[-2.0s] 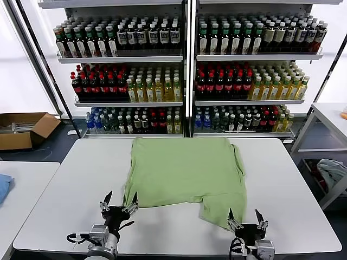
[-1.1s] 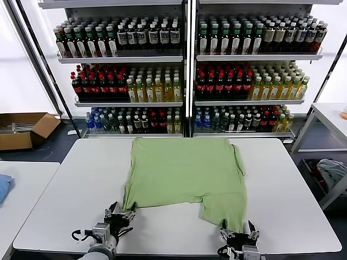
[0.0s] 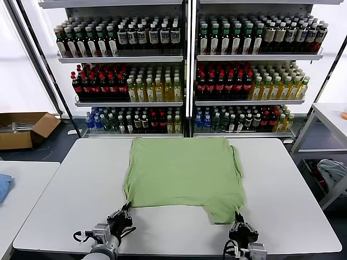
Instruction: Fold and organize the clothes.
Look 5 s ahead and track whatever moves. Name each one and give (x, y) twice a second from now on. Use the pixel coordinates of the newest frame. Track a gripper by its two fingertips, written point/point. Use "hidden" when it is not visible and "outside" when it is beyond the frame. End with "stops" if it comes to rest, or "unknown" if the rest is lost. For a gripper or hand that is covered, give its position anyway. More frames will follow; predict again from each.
green polo shirt: (186, 173) (184, 162) (183, 160) (183, 157) (182, 156) (182, 156) (182, 156) (182, 156) (182, 157) (182, 158) (184, 172)
robot's left gripper: (129, 203)/(130, 203) (129, 178)/(130, 178) (129, 160)/(130, 160) (128, 158)/(136, 158) (120, 162)/(138, 161) (117, 167)/(137, 166) (116, 168)/(136, 168) (115, 170)/(134, 171) (119, 174)/(130, 175) (123, 176)/(124, 176) (118, 179)/(120, 179)
robot's right gripper: (241, 203)/(240, 203) (238, 169)/(236, 169) (224, 150)/(223, 151) (223, 152)/(212, 152) (233, 150)/(214, 146) (252, 160)/(232, 155) (258, 167)/(237, 163) (251, 171)/(233, 169) (243, 176)/(232, 175) (239, 179)/(238, 179) (248, 186)/(246, 185)

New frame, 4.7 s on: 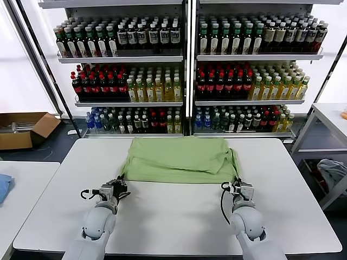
green polo shirt: (182, 159) (185, 180) (188, 197) stops
robot's left gripper: (121, 177)/(122, 177) (114, 187)/(116, 187) (111, 224)/(114, 224) (101, 218)/(118, 219) (94, 204)/(118, 204) (99, 185)/(121, 186) (111, 163)/(131, 165) (121, 159)/(139, 162) (127, 161)/(145, 163) (136, 167)/(145, 168) (139, 168)/(140, 168)
robot's right gripper: (242, 181)/(240, 181) (254, 200)/(252, 199) (265, 224)/(258, 223) (269, 214)/(247, 212) (256, 191)/(234, 191) (242, 161)/(221, 160) (232, 145)/(214, 143) (228, 146)/(211, 145) (227, 150)/(210, 149) (223, 156)/(215, 156) (219, 159)/(218, 159)

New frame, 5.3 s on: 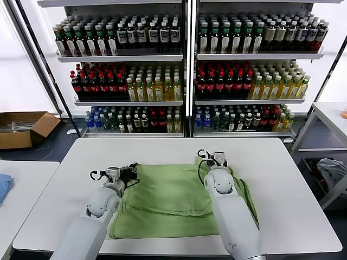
green polo shirt: (185, 200) (185, 199) (186, 205) (187, 211) (188, 212) (188, 212) (188, 212) (188, 212) (186, 212) (126, 207) (113, 205)
robot's left gripper: (136, 164)/(137, 164) (134, 161)/(135, 161) (132, 174)/(133, 175) (133, 193)/(134, 194) (132, 198)/(136, 199) (119, 193)/(136, 196) (108, 200)/(130, 200) (114, 208)/(131, 206) (124, 210)/(128, 210) (79, 200)/(80, 199) (25, 182)/(27, 182)
robot's right gripper: (219, 155)/(217, 155) (227, 147)/(226, 147) (237, 172)/(235, 172) (247, 196)/(245, 196) (248, 205)/(246, 204) (258, 199)/(242, 196) (269, 192)/(244, 186) (270, 193)/(245, 187) (273, 191)/(248, 185) (271, 187)/(246, 181) (274, 187)/(249, 180)

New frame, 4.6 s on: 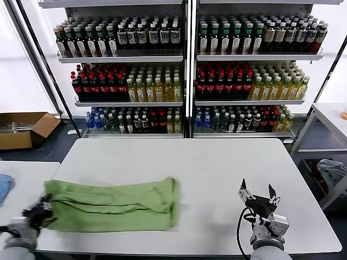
green polo shirt: (113, 206) (113, 205) (113, 204) (120, 205) (124, 205) (126, 205) (126, 205) (126, 205) (126, 205) (121, 204) (91, 197)
robot's left gripper: (56, 196)/(58, 196) (38, 181)/(40, 181) (105, 186)/(106, 187) (136, 189)/(137, 190) (149, 198)/(158, 200) (150, 187)/(171, 191) (101, 179)/(123, 181) (89, 188)/(110, 189) (94, 195)/(110, 196) (103, 198)/(107, 198) (76, 191)/(77, 191)
robot's right gripper: (270, 186)/(246, 180) (275, 188)/(250, 181) (286, 195)/(260, 187) (286, 202)/(260, 194) (281, 205)/(255, 196) (274, 205)/(249, 197) (267, 197)/(242, 191) (263, 196)/(239, 191) (260, 196)/(236, 191) (263, 194)/(239, 189) (260, 192)/(236, 187)

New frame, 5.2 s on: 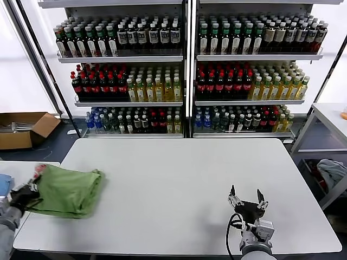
green polo shirt: (66, 192) (76, 182) (110, 185) (147, 189) (158, 190) (158, 190) (158, 190) (158, 190) (159, 190) (172, 186) (184, 184)
robot's left gripper: (44, 180)/(46, 180) (45, 166)/(47, 166) (136, 179)/(138, 179) (169, 174)/(173, 175) (166, 169)/(183, 172) (120, 169)/(142, 171) (100, 176)/(123, 176) (99, 179)/(122, 179) (99, 180)/(122, 179) (99, 180)/(123, 179) (102, 182)/(126, 181)
robot's right gripper: (259, 191)/(235, 186) (265, 194)/(241, 189) (276, 203)/(251, 196) (272, 206)/(247, 199) (245, 201)/(224, 196) (202, 188)/(184, 184) (197, 187)/(180, 183) (194, 188)/(179, 186) (190, 191)/(184, 190) (200, 183)/(198, 183) (224, 165)/(216, 166)

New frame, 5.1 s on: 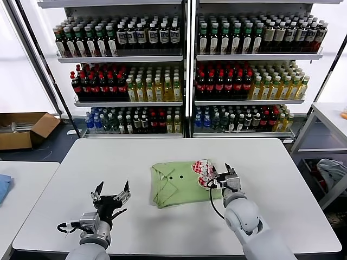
robot's left gripper: (103, 182)/(126, 181) (104, 183)/(127, 182) (105, 184)/(128, 183) (103, 185)/(127, 184) (102, 188)/(126, 187) (104, 190)/(128, 189) (105, 190)/(129, 189) (103, 188)/(127, 186) (98, 182)/(122, 180) (94, 178)/(119, 175) (95, 177)/(120, 175)
robot's right gripper: (226, 164)/(216, 166) (218, 181)/(198, 182) (221, 193)/(201, 191) (222, 198)/(202, 196) (219, 164)/(198, 162) (214, 165)/(195, 162) (215, 171)/(197, 169) (227, 157)/(207, 157) (257, 178)/(234, 178) (260, 189)/(237, 189) (262, 192)/(238, 192)

